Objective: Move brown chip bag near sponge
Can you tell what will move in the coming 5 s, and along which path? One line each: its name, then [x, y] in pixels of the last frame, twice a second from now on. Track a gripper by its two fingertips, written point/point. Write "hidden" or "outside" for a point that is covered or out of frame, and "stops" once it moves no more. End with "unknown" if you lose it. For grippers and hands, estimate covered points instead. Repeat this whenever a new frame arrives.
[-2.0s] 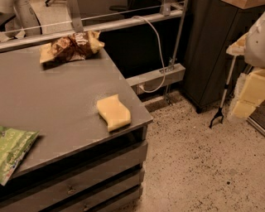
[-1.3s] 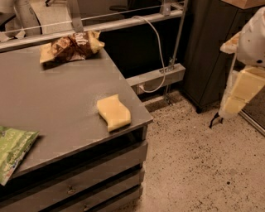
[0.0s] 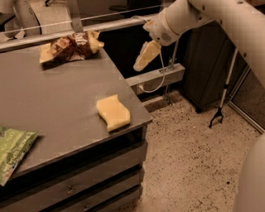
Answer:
robot gripper with yellow fingers: [136, 69]/[144, 27] [135, 68]/[142, 25] [124, 62]/[133, 21] [109, 53]/[120, 16] [96, 50]/[108, 15] [87, 51]/[100, 18] [84, 54]/[96, 24] [83, 49]/[91, 29] [84, 42]/[87, 33] [86, 38]/[88, 32] [86, 33]/[87, 28]

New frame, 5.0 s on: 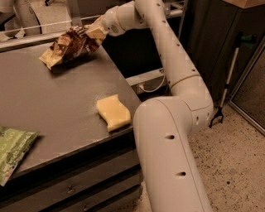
brown chip bag: [72, 46] [69, 46] [70, 48] [73, 51] [74, 68] [67, 80] [70, 85] [75, 88] [77, 90] stops
robot gripper with yellow fingers: [86, 33]/[87, 28] [79, 29]/[81, 24] [78, 28]/[80, 23] [80, 28]/[82, 22] [82, 44]/[84, 39] [81, 57]/[83, 52] [87, 63]/[89, 58] [94, 68]/[97, 62] [101, 74]/[103, 68] [100, 80]/[106, 64] [100, 86]/[108, 60]

